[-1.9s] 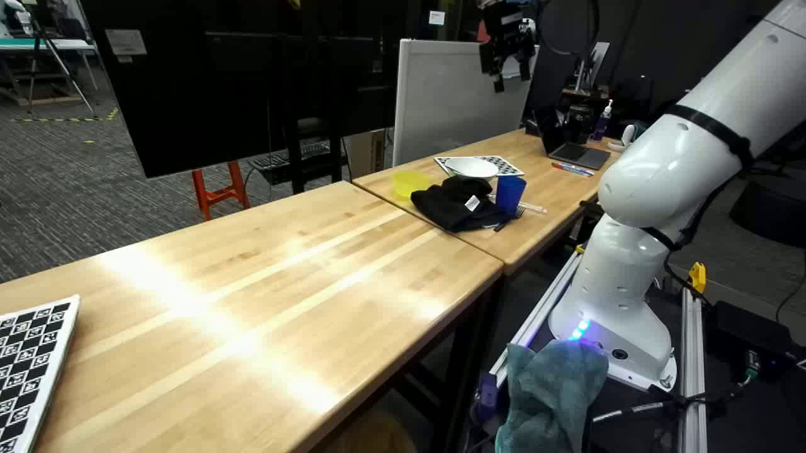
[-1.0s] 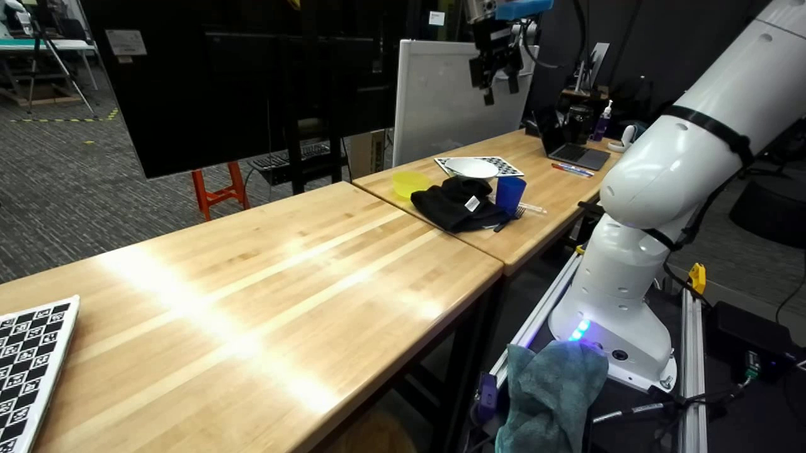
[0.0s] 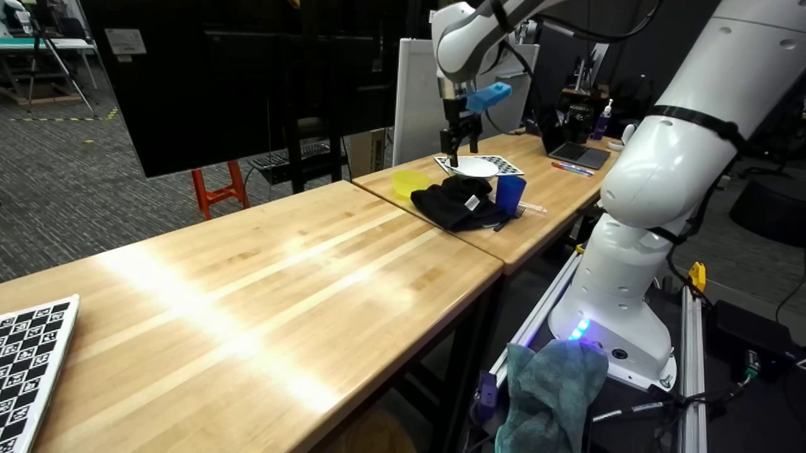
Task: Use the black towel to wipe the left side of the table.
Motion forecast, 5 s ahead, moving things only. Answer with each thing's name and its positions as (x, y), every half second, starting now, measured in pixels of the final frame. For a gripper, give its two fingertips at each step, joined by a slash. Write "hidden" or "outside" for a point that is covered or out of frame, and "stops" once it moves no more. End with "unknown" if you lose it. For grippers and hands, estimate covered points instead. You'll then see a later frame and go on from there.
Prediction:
black towel: (460, 204) (459, 204) (458, 205) (456, 203) (443, 206) (430, 209) (417, 213) (393, 224) (376, 234) (361, 243) (349, 250)
gripper: (473, 153)/(455, 166) (462, 177)/(448, 190) (450, 194)/(438, 209) (444, 197)/(437, 206) (440, 198)/(438, 201) (426, 201)/(425, 203) (400, 210)/(398, 212) (376, 218)/(374, 220) (354, 229)/(352, 231) (340, 236)/(339, 238) (327, 242)/(326, 244)

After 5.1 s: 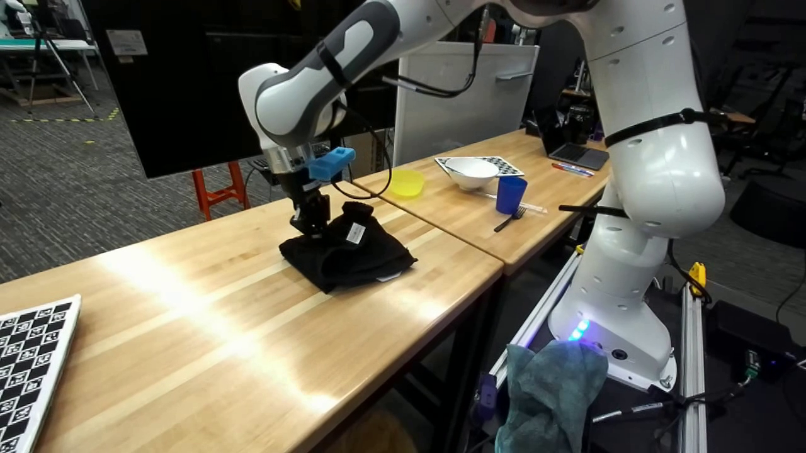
black towel: (348, 250) (338, 254) (329, 257) (315, 275) (283, 308) (241, 340) (206, 359) (180, 368) (163, 373) stops
gripper: (326, 242)/(324, 245) (315, 247)/(314, 250) (306, 245)/(304, 248) (294, 264)/(292, 267) (261, 295)/(258, 297) (215, 323)/(211, 326) (179, 338)/(174, 342) (152, 341)/(145, 345) (133, 348)/(126, 352) (125, 353)/(117, 357) (132, 349)/(124, 353)

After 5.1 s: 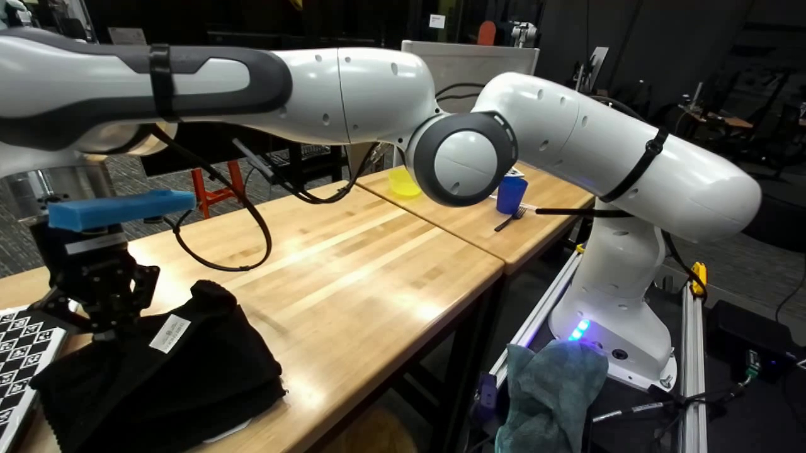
black towel: (160, 376) (167, 370) (176, 362) (188, 346) (199, 327) (211, 305) (220, 283) (242, 257) (257, 245) (263, 243) (269, 241)
gripper: (134, 347)/(127, 351) (144, 333)/(137, 337) (154, 328)/(148, 332) (170, 311)/(165, 315) (181, 297)/(177, 301) (191, 276)/(187, 280) (209, 254)/(205, 257) (236, 232)/(232, 234) (256, 227)/(253, 229) (265, 226)/(261, 228) (271, 224)/(267, 226)

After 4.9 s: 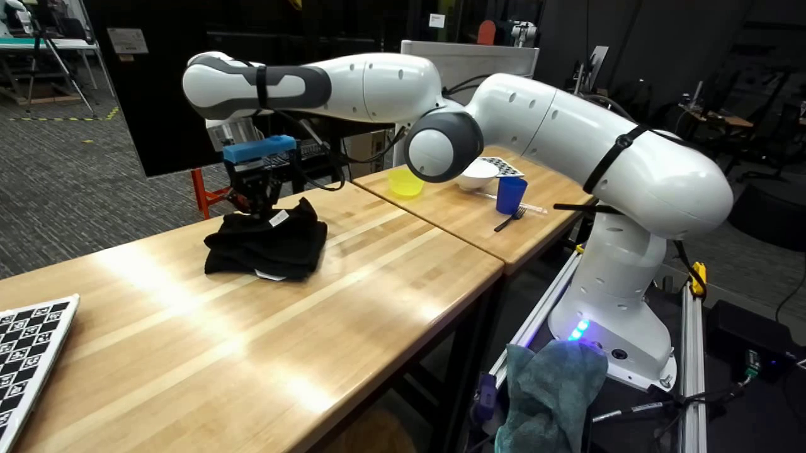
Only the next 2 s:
gripper: (269, 225)/(265, 226) (276, 223)/(272, 225) (289, 218)/(270, 226) (301, 198)/(267, 212) (302, 169)/(266, 183)

